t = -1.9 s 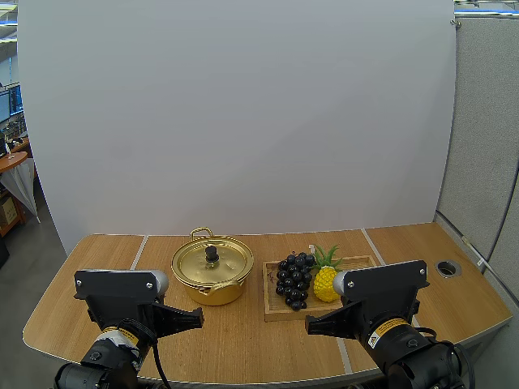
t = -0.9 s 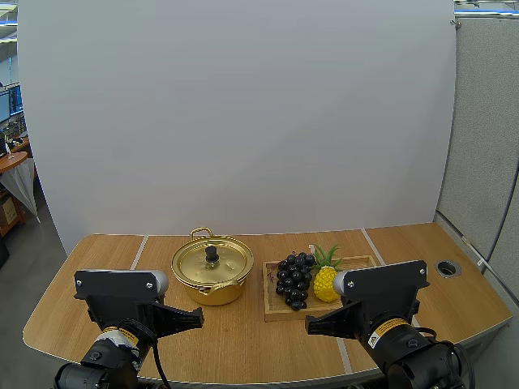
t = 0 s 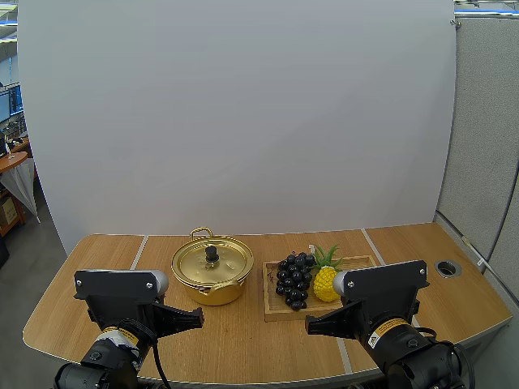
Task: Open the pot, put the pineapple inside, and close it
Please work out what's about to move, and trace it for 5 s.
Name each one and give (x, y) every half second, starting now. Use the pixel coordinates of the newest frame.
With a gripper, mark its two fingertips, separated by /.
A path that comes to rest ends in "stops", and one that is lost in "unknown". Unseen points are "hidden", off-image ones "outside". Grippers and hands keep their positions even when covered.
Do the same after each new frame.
gold pot lid with black knob: (212, 260) (212, 260) (212, 260) (212, 260) (212, 260) (212, 260) (212, 260) (212, 260) (212, 261) (212, 256) (210, 219)
robot's left gripper: (160, 290)/(160, 290) (159, 287)/(159, 287) (118, 171)/(118, 171) (133, 189)/(133, 189) (164, 219)/(166, 219) (151, 227)/(189, 236) (183, 233)/(212, 249) (203, 227)/(228, 242) (205, 243)/(228, 257) (212, 250)/(221, 256) (210, 220)/(219, 225)
robot's right gripper: (350, 300)/(350, 300) (350, 297)/(350, 297) (373, 209)/(373, 209) (362, 221)/(362, 221) (342, 259)/(343, 259) (319, 255)/(362, 256) stops

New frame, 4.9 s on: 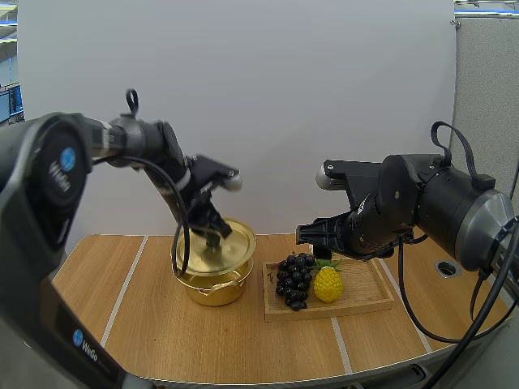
gold pot lid with black knob: (213, 246) (199, 109) (191, 26) hidden hidden hidden hidden hidden hidden hidden hidden
yellow toy pineapple: (328, 278) (328, 278) (328, 278) (328, 278) (328, 278) (328, 278) (328, 278) (328, 278) (328, 279) (328, 278) (283, 215)
robot's left gripper: (211, 237)/(219, 243) (186, 78)/(198, 85) outside outside stops
robot's right gripper: (318, 251)/(362, 252) (318, 250)/(361, 252) (318, 250)/(361, 251) (319, 252)/(363, 252) (316, 255)/(357, 257) (314, 257)/(352, 261) (314, 266)/(351, 271) (314, 279)/(350, 283) (314, 289)/(349, 293) (316, 290)/(347, 293) (281, 228)/(313, 223)

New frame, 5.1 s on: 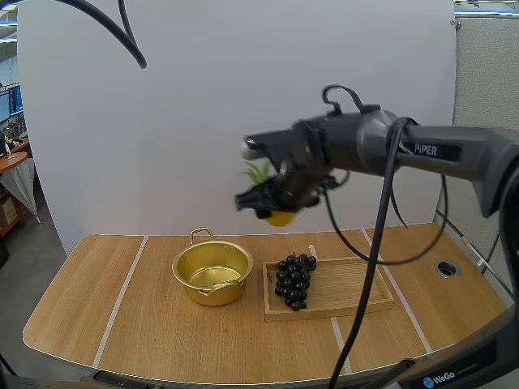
yellow toy pineapple: (272, 199) (214, 220) (212, 250) (213, 266) (216, 272) stops
robot's right gripper: (262, 216)/(294, 209) (206, 231)/(237, 220) (204, 269)/(231, 258) (205, 283)/(231, 271) (205, 282)/(235, 269) (209, 230)/(245, 217) (241, 223)/(283, 209) (287, 251)/(332, 233) (313, 275)/(323, 270) (323, 269)/(323, 269) (317, 266)/(317, 266)

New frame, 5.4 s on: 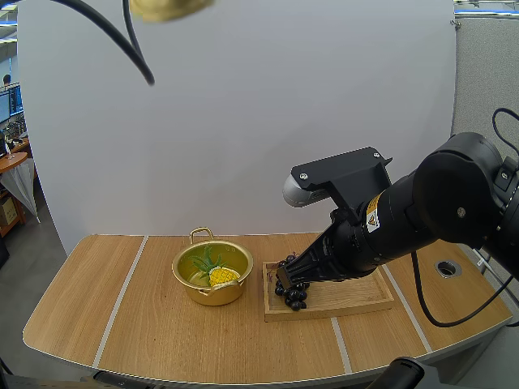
gold pot lid with black knob: (174, 2) (200, 75) (208, 211) (211, 238) (214, 257) (213, 262) stops
robot's left gripper: outside (190, 54)/(203, 60) (205, 189)/(214, 195) (208, 224)/(216, 231) (212, 247)/(220, 253) (211, 249)/(221, 257) (198, 188)/(220, 208) (160, 55)/(192, 86) (118, 20)/(161, 55) (110, 28)/(111, 28) (123, 135)/(123, 135)
robot's right gripper: (317, 266)/(317, 266) (317, 266)/(317, 266) (317, 266)/(317, 266) (317, 266)/(317, 266) (317, 266)/(317, 266) (317, 266)/(317, 266) (317, 266)/(317, 266) (317, 266)/(317, 266) (319, 249)/(319, 249) (355, 225)/(355, 225) (381, 210)/(381, 210)

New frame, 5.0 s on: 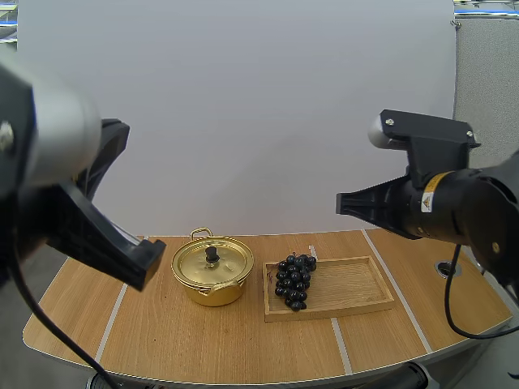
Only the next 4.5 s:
robot's left gripper: (123, 135)/(123, 135) (112, 133)/(112, 133) (125, 176)/(125, 176) (133, 219)/(133, 219) (146, 260)/(146, 260) (159, 283)/(159, 283) (160, 284)/(160, 284) (162, 288)/(162, 288) stops
robot's right gripper: (381, 210)/(381, 210) (427, 155)/(427, 155) (398, 183)/(398, 183) (381, 217)/(381, 217) (366, 280)/(366, 280) (367, 293)/(367, 293) (358, 296)/(358, 296) stops

